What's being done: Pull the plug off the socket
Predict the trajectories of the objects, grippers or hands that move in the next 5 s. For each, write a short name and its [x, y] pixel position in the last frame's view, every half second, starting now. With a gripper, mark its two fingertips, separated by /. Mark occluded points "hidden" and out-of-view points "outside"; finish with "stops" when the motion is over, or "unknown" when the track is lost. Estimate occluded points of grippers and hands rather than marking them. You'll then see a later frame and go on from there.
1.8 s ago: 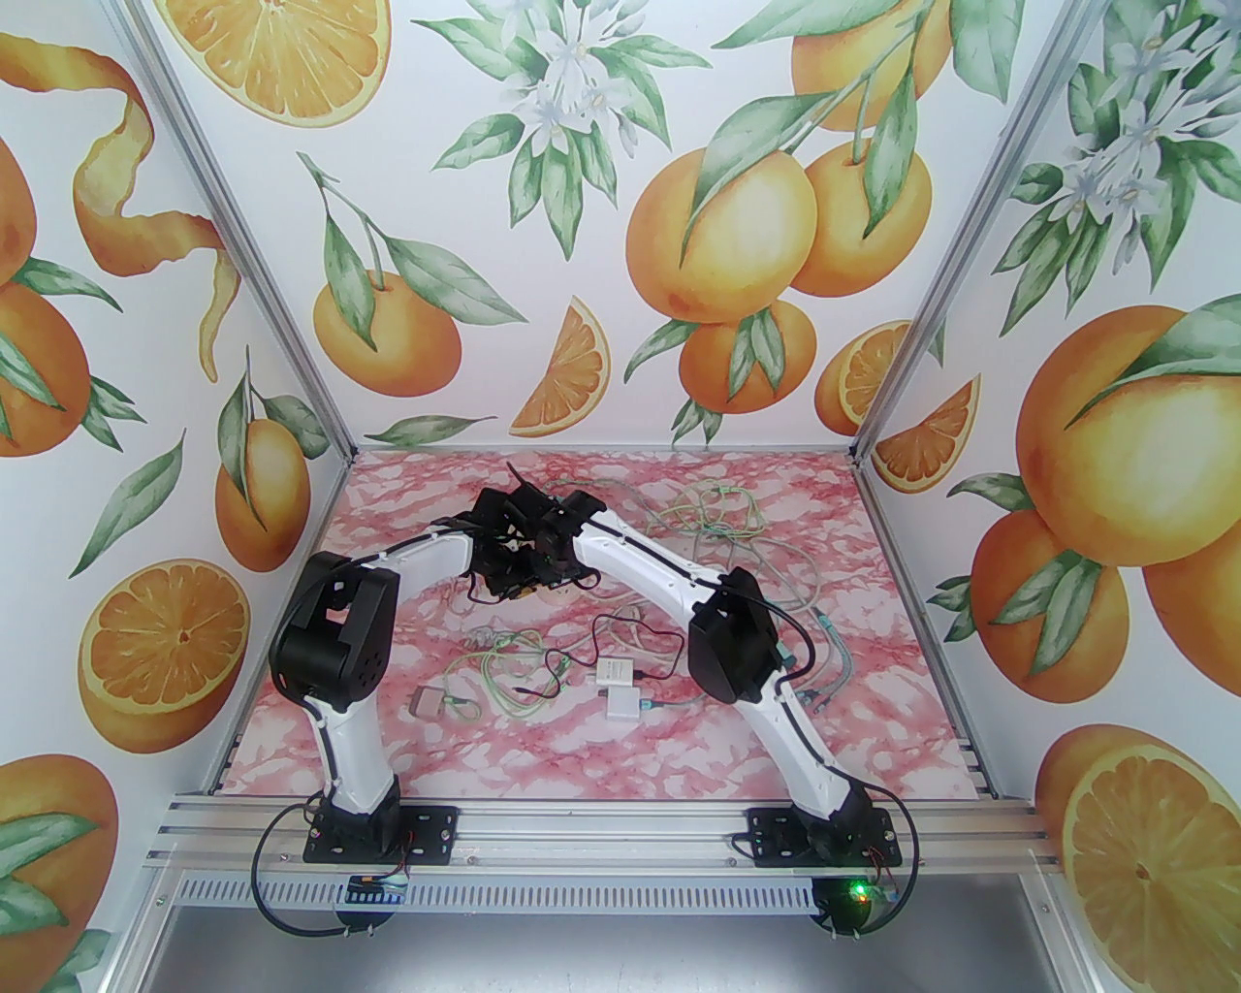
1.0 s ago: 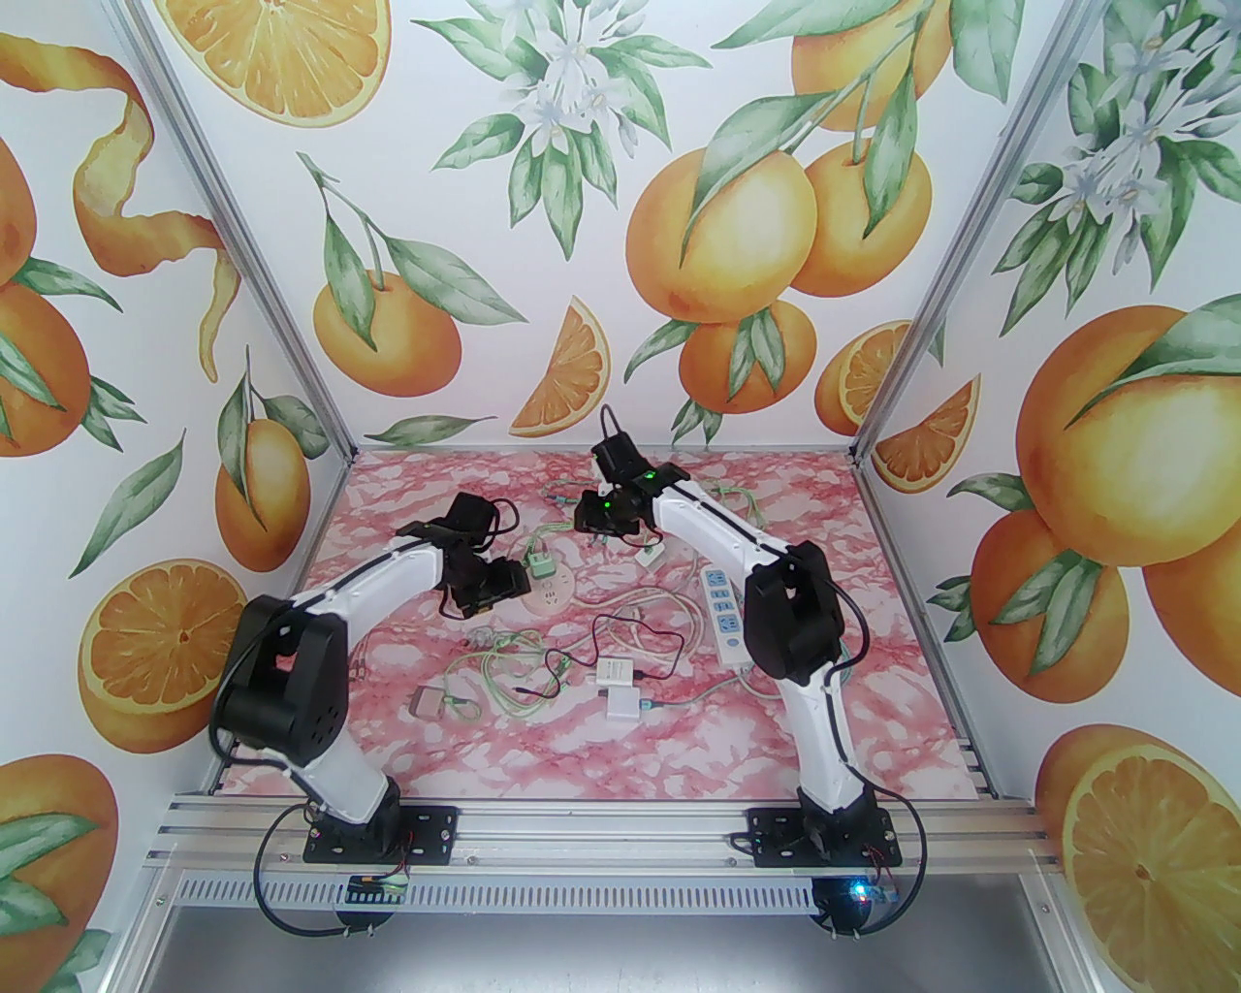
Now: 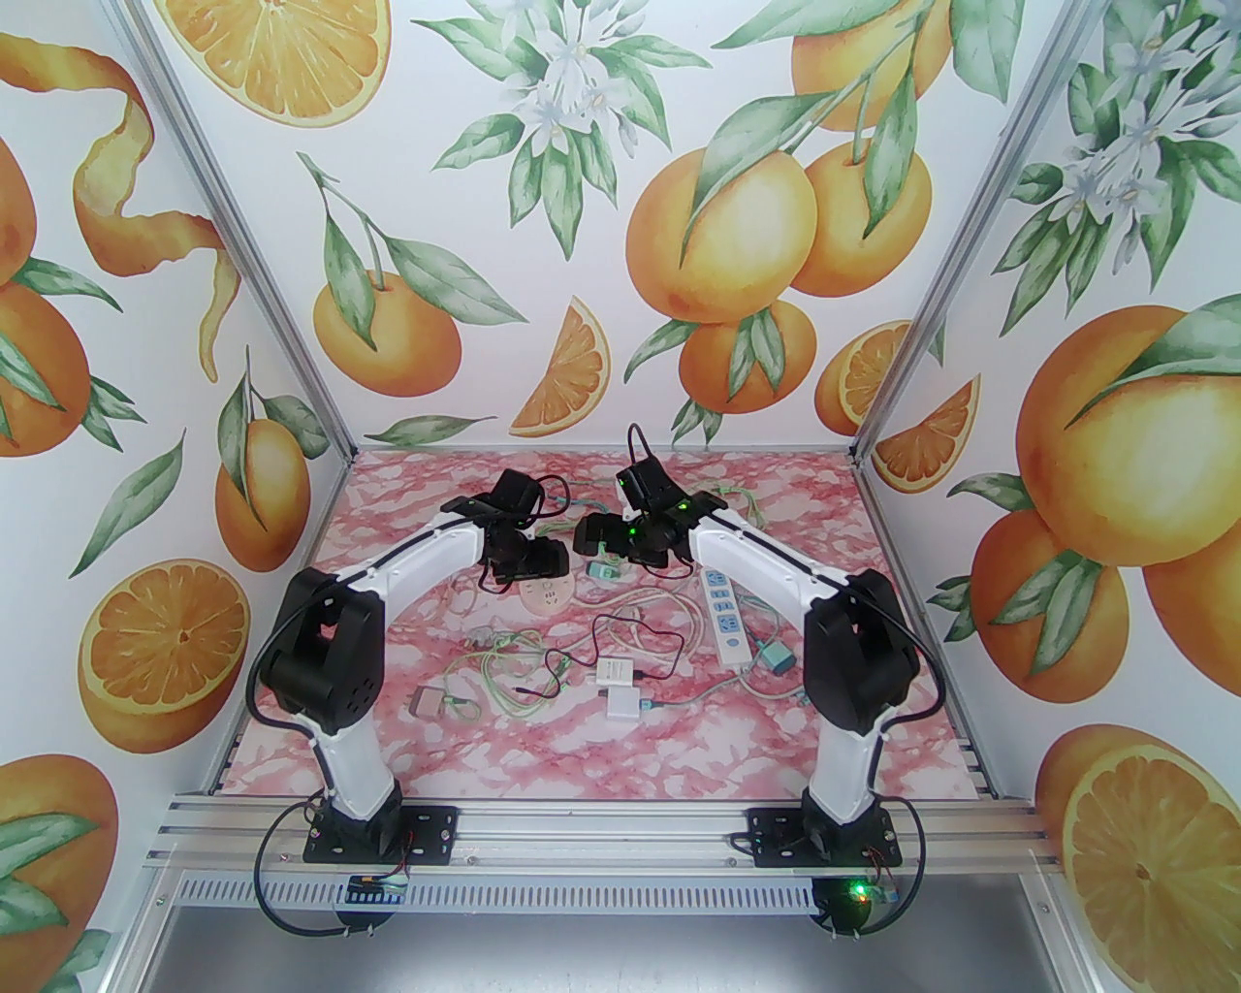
round pink socket: [545, 588] [545, 588] [529, 595] [526, 596] [523, 597] stops
left gripper: [566, 572]/[562, 549] [568, 572]/[566, 549] [545, 580]/[545, 557] [539, 578]/[541, 557] [533, 575]/[537, 558] [529, 574]/[534, 559] [527, 574]/[532, 559] [524, 574]/[530, 559] [525, 575]/[532, 560] [527, 578]/[535, 562] [503, 580]/[528, 569]
right gripper: [576, 549]/[582, 526] [593, 568]/[595, 543] [559, 576]/[562, 555] [552, 581]/[556, 561] [545, 586]/[549, 568] [540, 590]/[545, 572] stops

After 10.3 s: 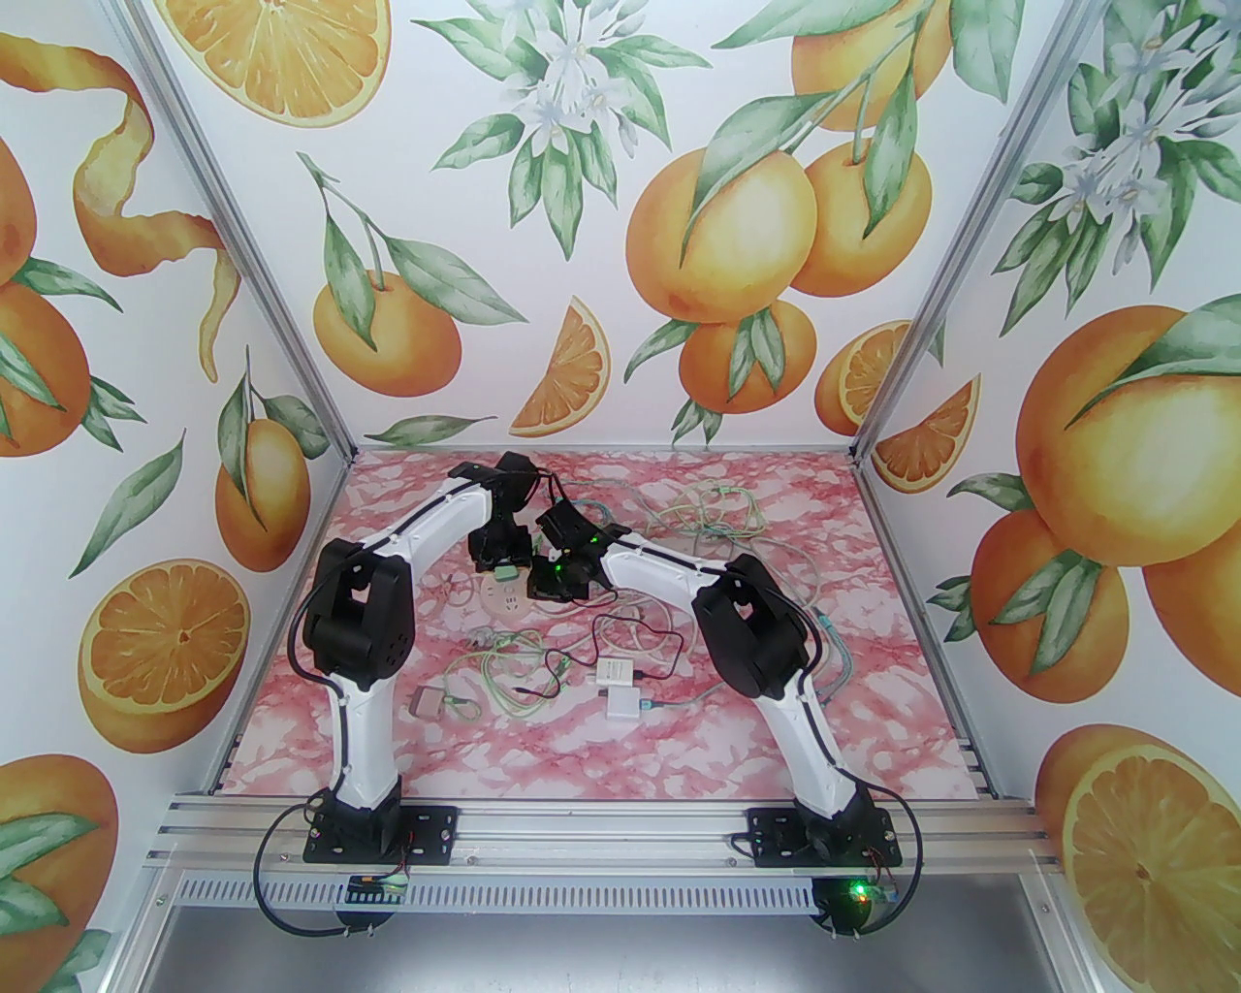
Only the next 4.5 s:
green plug: [504, 570] [504, 572] [501, 571] [485, 550] [465, 526] hidden hidden hidden [487, 537] [487, 537]
left gripper: [491, 570]/[518, 566] [491, 572]/[518, 566] [488, 571]/[515, 565] [472, 552]/[498, 545] [453, 529]/[479, 520] [462, 523]/[476, 510] [488, 527]/[485, 510] [495, 538]/[489, 518] [450, 543]/[442, 518] [446, 576]/[442, 553]
right gripper: [527, 592]/[531, 574] [521, 593]/[526, 576] [517, 589]/[524, 571] [512, 588]/[518, 569] [506, 588]/[511, 569] [514, 581]/[517, 561] [529, 570]/[533, 549] [562, 562]/[566, 538] [669, 552]/[672, 527] [743, 590]/[748, 570]

